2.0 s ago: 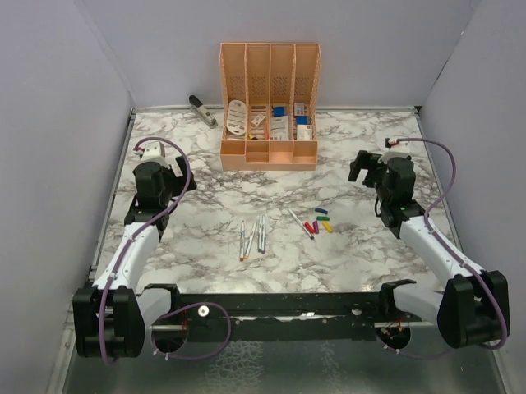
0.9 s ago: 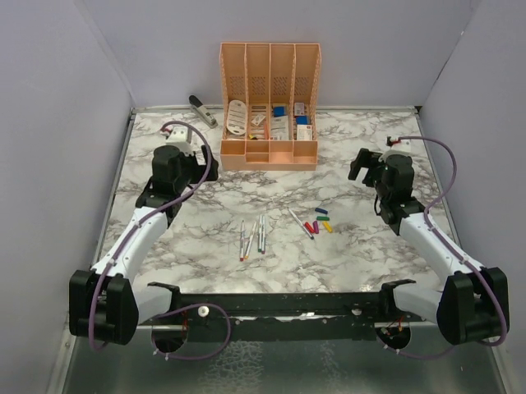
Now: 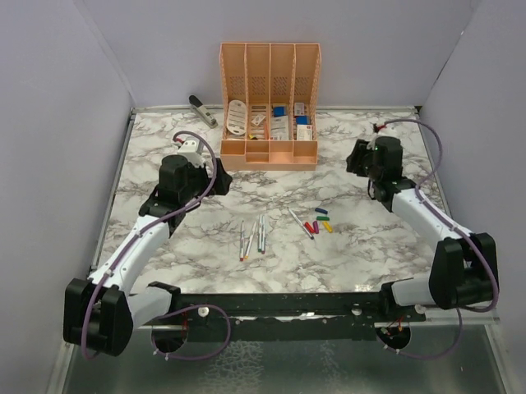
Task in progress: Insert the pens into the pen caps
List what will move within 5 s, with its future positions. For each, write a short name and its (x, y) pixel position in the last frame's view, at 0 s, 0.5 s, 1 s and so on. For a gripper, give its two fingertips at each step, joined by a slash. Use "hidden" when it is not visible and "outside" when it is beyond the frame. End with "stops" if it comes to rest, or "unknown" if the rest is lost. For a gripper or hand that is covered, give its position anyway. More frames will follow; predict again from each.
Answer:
white pen with red end: (242, 240) (242, 240) (242, 240) (242, 240) (242, 240) (242, 240) (244, 240) (241, 234) (238, 217) (269, 188) (271, 188)
white pen with yellow end: (251, 240) (251, 240) (251, 240) (251, 240) (251, 240) (251, 240) (255, 240) (264, 238) stops
white pen with purple end: (264, 234) (264, 234) (264, 234) (264, 234) (264, 234) (264, 234) (264, 234) (276, 227) (287, 216) stops
robot's left gripper: (205, 176)/(231, 177) (195, 183)/(223, 181) (175, 188)/(204, 181) (169, 194)/(198, 186) (168, 196)/(197, 186) (168, 196)/(197, 187) (169, 197)/(198, 188) (170, 198)/(198, 189) (171, 194)/(199, 185) (199, 183)/(225, 182) (245, 185)/(261, 194)
robot's right gripper: (347, 159)/(359, 160) (279, 204)/(289, 200) (250, 214)/(261, 207) (242, 232)/(252, 224) (236, 233)/(245, 226) (239, 238)/(248, 231) (241, 239)/(247, 234) (238, 236)/(239, 235) (229, 217)/(230, 216) (267, 181)/(268, 181) (273, 183)/(274, 182)

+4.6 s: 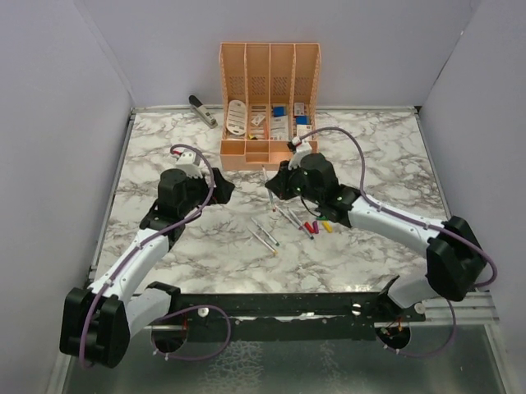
white pen with red end: (269, 189) (271, 187) (273, 186) (274, 186) (273, 186) (257, 192) stops
robot's left gripper: (210, 184)/(234, 185) (252, 187)/(267, 197) (272, 188)/(283, 200) (282, 193)/(283, 194) (281, 191)/(282, 192) (264, 199)/(266, 200) stops
robot's right gripper: (268, 182)/(270, 182) (274, 183)/(275, 182) (272, 182)/(273, 182) (272, 182)/(273, 181) (281, 178)/(284, 176) (308, 173)/(316, 172) (314, 216)/(318, 215) (310, 225)/(314, 224) (303, 222)/(309, 220) (302, 217)/(308, 215) (303, 216)/(310, 214)

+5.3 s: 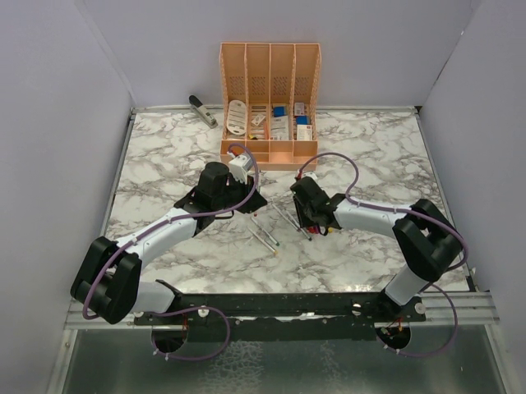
white pen with red end: (257, 194) (258, 194) (259, 193) (260, 193) (261, 192) (266, 193) (271, 191) (273, 190) stops
red pen cap: (310, 227) (310, 228) (309, 228) (307, 227) hidden (300, 135) (289, 143) (279, 152) (278, 154) stops
robot's left gripper: (265, 201)/(267, 201) (265, 201)/(267, 201) (265, 203)/(267, 203) (266, 200)/(267, 201) (268, 198)/(270, 199) (274, 200)/(275, 201) (282, 198)/(283, 199) stops
robot's right gripper: (302, 220)/(310, 218) (302, 223)/(310, 221) (305, 227)/(311, 226) (306, 227)/(307, 226) (296, 198)/(297, 198) (298, 146)/(300, 146) (286, 142)/(288, 141) (278, 150)/(279, 150) (277, 153)/(278, 152) stops

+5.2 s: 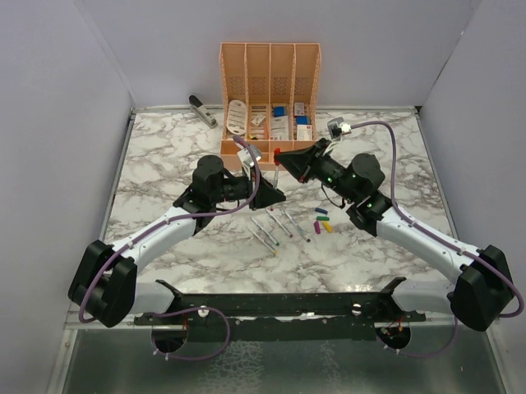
white pen with red end: (275, 185) (275, 184) (276, 180) (274, 178) (270, 175) (264, 172) (257, 171) (246, 176) (235, 186) (234, 186) (234, 190)
red pen cap: (277, 157) (278, 158) (277, 160) (275, 159) (270, 157) (264, 154) (257, 153) (247, 158) hidden hidden hidden
robot's left gripper: (285, 195)/(286, 196) (285, 195)/(286, 196) (287, 188)/(288, 189) (284, 182)/(285, 183) (278, 180)/(279, 181) (272, 177)/(274, 178) (266, 176)/(267, 177) (254, 185)/(255, 186) (237, 196)/(238, 196) (234, 195)/(237, 195) (228, 200)/(239, 200)
robot's right gripper: (277, 154)/(278, 154) (277, 156)/(278, 155) (277, 159)/(277, 159) (275, 159)/(276, 158) (270, 159)/(271, 158) (265, 157)/(266, 156) (259, 167)/(266, 163) (268, 142)/(294, 134) (280, 146)/(307, 141) (282, 149)/(309, 144) (282, 157)/(308, 153)

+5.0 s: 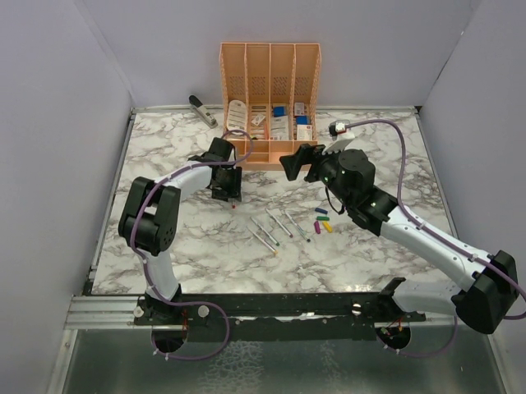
white pen with yellow end: (262, 240) (262, 240) (262, 240) (262, 240) (262, 240) (262, 240) (262, 240) (261, 239) (264, 219) (269, 195) (272, 179)
robot's left gripper: (228, 200)/(239, 200) (226, 189)/(239, 189) (222, 197)/(234, 196) (217, 206)/(229, 204) (210, 206)/(222, 203) (207, 206)/(219, 202) (207, 205)/(219, 202) (208, 204)/(219, 200) (217, 196)/(228, 194) (260, 187)/(266, 193) (278, 186)/(283, 193)
robot's right gripper: (282, 157)/(309, 153) (286, 164)/(313, 162) (285, 208)/(304, 201) (268, 228)/(280, 219) (259, 232)/(265, 226) (256, 240)/(261, 234) (256, 242)/(261, 236) (257, 239)/(258, 238) (253, 200)/(254, 200) (272, 176)/(274, 176) (272, 175)/(273, 174)

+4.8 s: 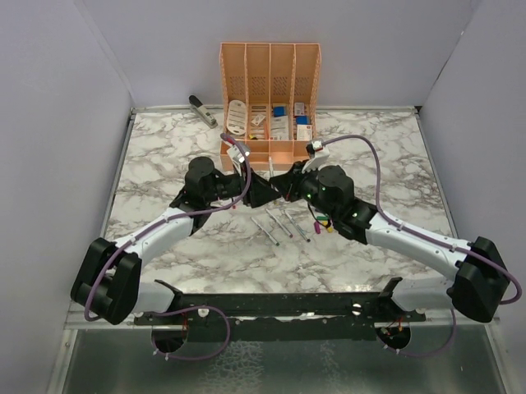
white pen with yellow end: (272, 181) (273, 177) (272, 176) (266, 181) (267, 181) (267, 181) (267, 182) (267, 182) (267, 182) (274, 186) (282, 189)
yellow pen cap: (327, 227) (327, 227) (327, 227) (327, 227) (327, 227) hidden (327, 227) (327, 227) hidden hidden (300, 147)
robot's left gripper: (275, 186)/(281, 193) (280, 188)/(281, 190) (279, 186)/(280, 187) (272, 193)/(274, 194) (272, 193)/(273, 194) (272, 194)/(273, 194) (271, 195)/(273, 196) (271, 195)/(273, 196) (271, 196)/(272, 196) (274, 196)/(275, 197) (288, 203)/(289, 204)
robot's right gripper: (272, 178)/(273, 177) (271, 174)/(273, 174) (277, 174)/(282, 173) (318, 196)/(324, 197) (331, 224)/(337, 224) (323, 225)/(335, 224) (323, 223)/(334, 222) (324, 225)/(328, 225) (326, 220)/(328, 220) (313, 161)/(314, 161) (300, 143)/(301, 143)

